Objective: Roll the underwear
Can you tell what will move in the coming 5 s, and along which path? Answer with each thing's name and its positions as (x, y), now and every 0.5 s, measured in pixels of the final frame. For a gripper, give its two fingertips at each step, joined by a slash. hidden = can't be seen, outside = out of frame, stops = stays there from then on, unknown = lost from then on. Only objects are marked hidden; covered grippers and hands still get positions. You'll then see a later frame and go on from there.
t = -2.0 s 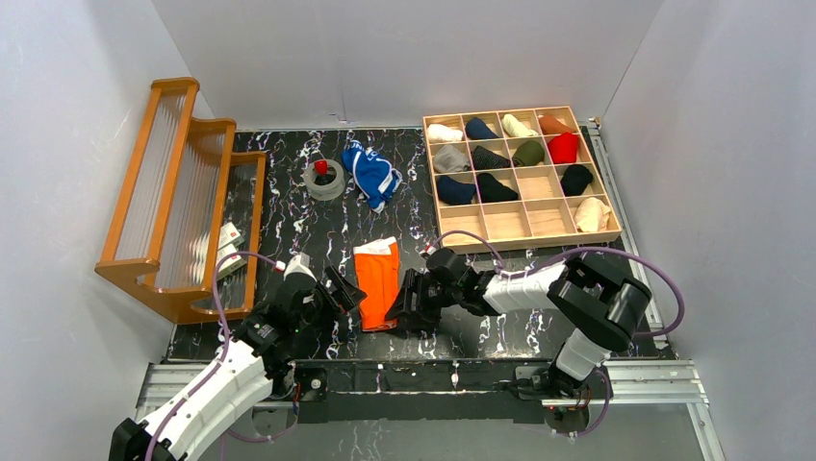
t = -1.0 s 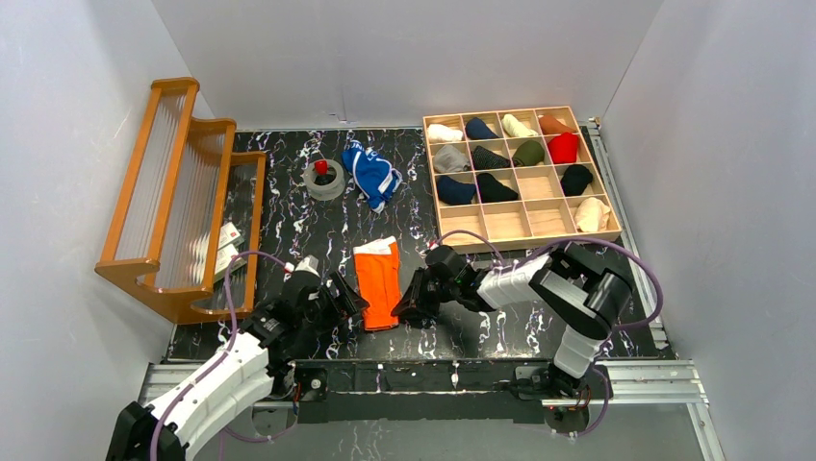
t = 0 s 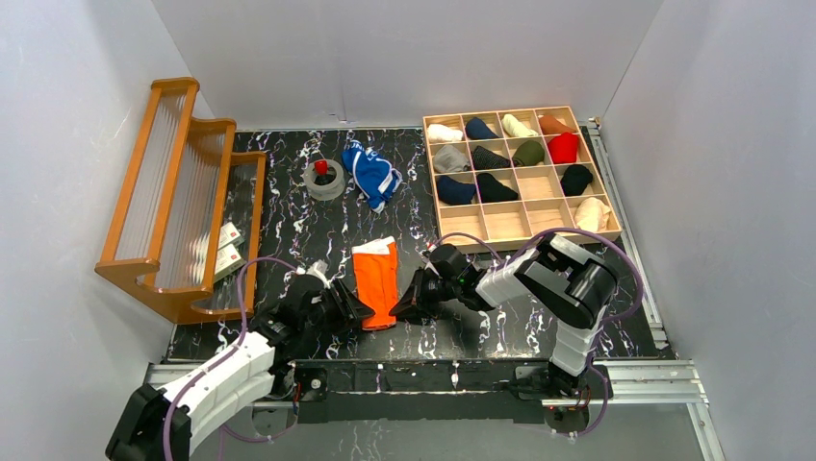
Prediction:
robot's left gripper: (363, 321)/(373, 315) (369, 319)/(370, 318) (365, 319)/(367, 318) (366, 318)/(368, 318) (367, 318)/(368, 317) (367, 318)/(368, 317) (366, 317)/(367, 317) (352, 318)/(366, 310) (354, 316)/(370, 308) (354, 311)/(370, 303) (358, 302)/(376, 296)
robot's right gripper: (393, 315)/(393, 315) (391, 314)/(394, 316) (394, 300)/(408, 298) (406, 316)/(404, 292) (394, 326)/(387, 306) (390, 328)/(384, 314) (387, 322)/(386, 320) (386, 322)/(386, 322) (394, 319)/(394, 319) (403, 309)/(403, 309) (401, 307)/(401, 307)

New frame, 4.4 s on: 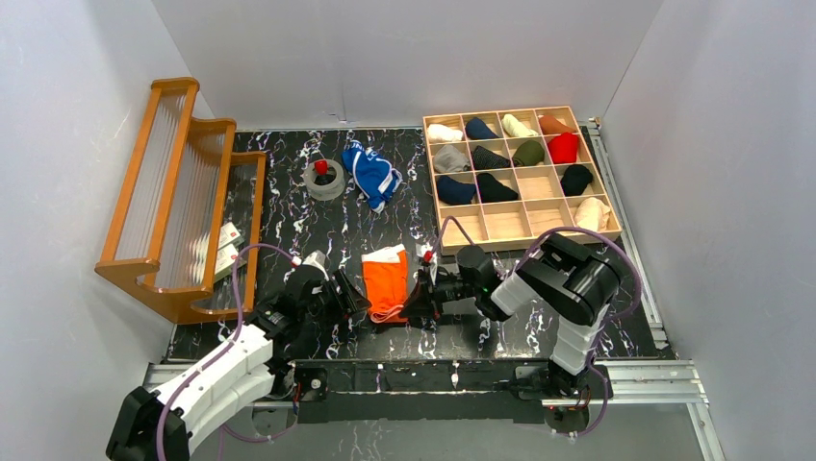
robot's left gripper: (354, 312)/(370, 304) (357, 303)/(374, 296) (360, 301)/(378, 297) (366, 309)/(384, 308) (366, 307)/(385, 306) (371, 307)/(386, 306) (371, 308)/(385, 307) (375, 307)/(382, 306) stops
robot's right gripper: (399, 313)/(399, 313) (398, 304)/(398, 304) (403, 309)/(403, 309) (403, 306)/(403, 306) (403, 302)/(403, 302) (404, 306)/(405, 306) (403, 304)/(404, 304) (402, 304)/(403, 304) (393, 298)/(409, 302) (401, 280)/(419, 270) (406, 296)/(413, 271)

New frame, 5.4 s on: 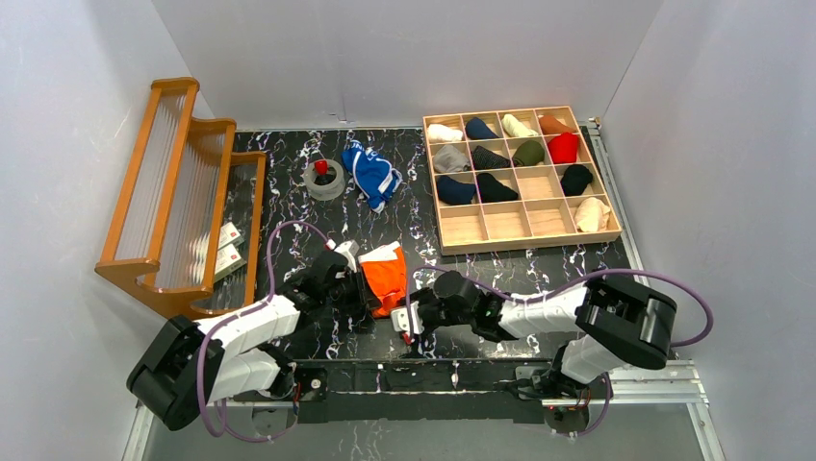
orange underwear with white waistband: (385, 280) (385, 280) (385, 281) (384, 284) (382, 291) (382, 296) stops
robot's left gripper: (378, 305)/(380, 305) (379, 305)/(381, 305) (379, 305)/(380, 305) (369, 305)/(379, 304) (361, 302)/(380, 298) (362, 295)/(379, 293) (368, 303)/(384, 303) (378, 303)/(392, 305) (381, 313)/(390, 315) stops
robot's right gripper: (401, 322)/(398, 302) (397, 315)/(394, 297) (400, 315)/(397, 299) (395, 307)/(394, 300) (396, 321)/(395, 315) (387, 317)/(388, 314) (394, 320)/(395, 320) (396, 317)/(397, 317) (396, 317)/(398, 317) (394, 313)/(396, 313) (396, 297)/(404, 290)

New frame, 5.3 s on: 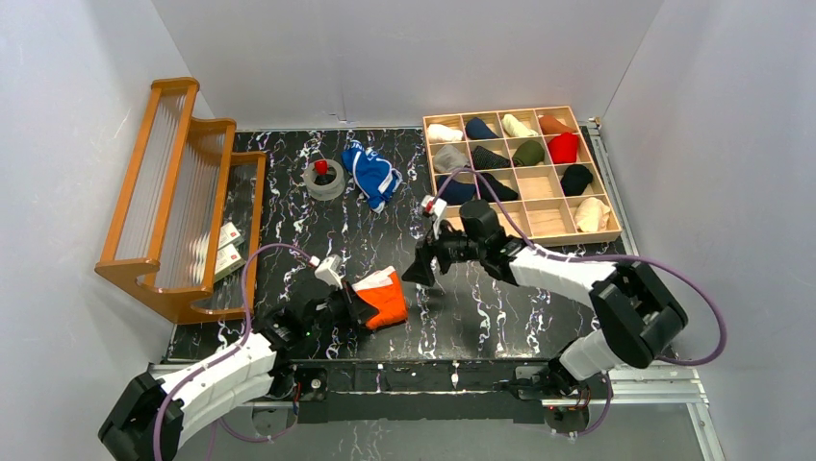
orange underwear with white waistband: (381, 299) (379, 299) (379, 298) (377, 298) (371, 301) stops
robot's left gripper: (376, 311)/(376, 311) (377, 311)/(377, 311) (376, 310)/(376, 310) (372, 310)/(373, 310) (351, 314)/(362, 309) (343, 314)/(363, 303) (355, 312)/(368, 305) (340, 311)/(361, 298) (337, 327)/(355, 314) (351, 320)/(355, 316) (362, 310)/(362, 310)
robot's right gripper: (401, 277)/(414, 255) (402, 326)/(399, 295) (398, 326)/(394, 305) (390, 315)/(388, 308) (380, 317)/(379, 312) (370, 320)/(370, 315) (373, 314)/(374, 310) (373, 314)/(375, 310) (375, 314)/(376, 310) (376, 315)/(377, 311) (383, 316)/(384, 312)

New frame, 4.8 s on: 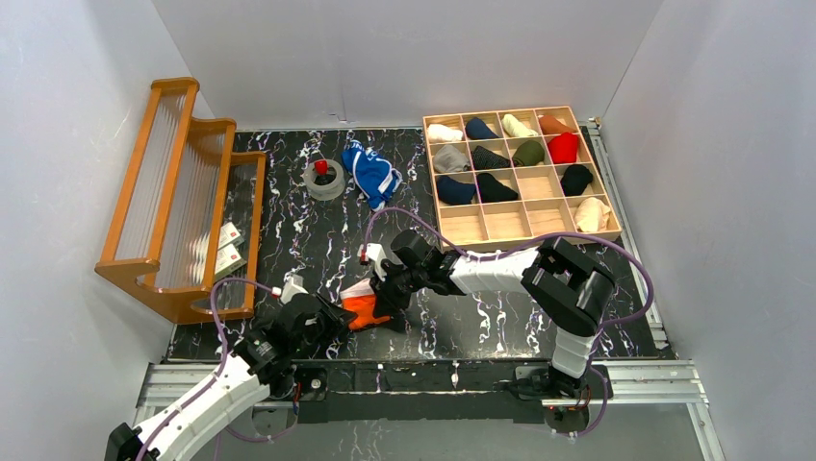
orange underwear with white waistband: (366, 306) (377, 303) (380, 302) (382, 302) (384, 303) (384, 304) (387, 306) stops
robot's left gripper: (353, 317)/(354, 316) (364, 308)/(365, 308) (366, 308)/(366, 307) (367, 309)/(367, 309) (368, 310)/(368, 310) (367, 311)/(368, 311) (358, 313)/(371, 308) (365, 313)/(382, 307) (370, 315)/(387, 309) (374, 315)/(386, 307) (379, 311)/(380, 310)
robot's right gripper: (376, 315)/(377, 311) (383, 319)/(386, 311) (390, 326)/(401, 303) (388, 301)/(404, 275) (385, 337)/(387, 306) (383, 320)/(383, 311) (392, 319)/(392, 318) (398, 318)/(398, 317) (399, 315)/(400, 314) (399, 314)/(399, 313) (399, 318)/(402, 305)

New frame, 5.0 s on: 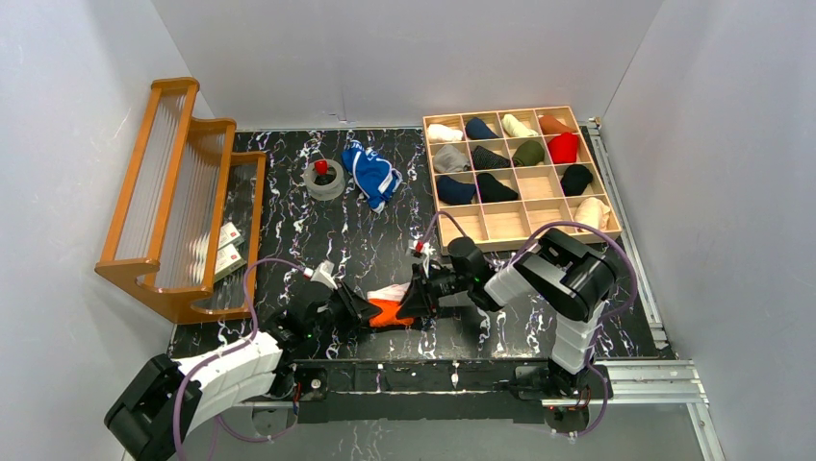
orange underwear with white waistband: (391, 307) (390, 304) (387, 304) (384, 304) (389, 304) (394, 303) (399, 302) (394, 300) (377, 300) (370, 302) (370, 302)
robot's left gripper: (378, 312)/(380, 310) (378, 309)/(379, 308) (376, 308)/(377, 307) (369, 307)/(376, 303) (367, 301)/(380, 292) (373, 304)/(386, 296) (375, 309)/(388, 300) (383, 301)/(385, 300) (371, 301)/(373, 299) (355, 305)/(357, 304) (354, 306)/(357, 304)
robot's right gripper: (398, 316)/(399, 310) (407, 320)/(411, 301) (391, 321)/(391, 297) (388, 312)/(388, 310) (395, 305)/(395, 304) (400, 304)/(400, 303) (399, 303)/(399, 302) (400, 305)/(401, 300) (407, 297)/(412, 278) (380, 322)/(375, 292) (378, 325)/(371, 298)

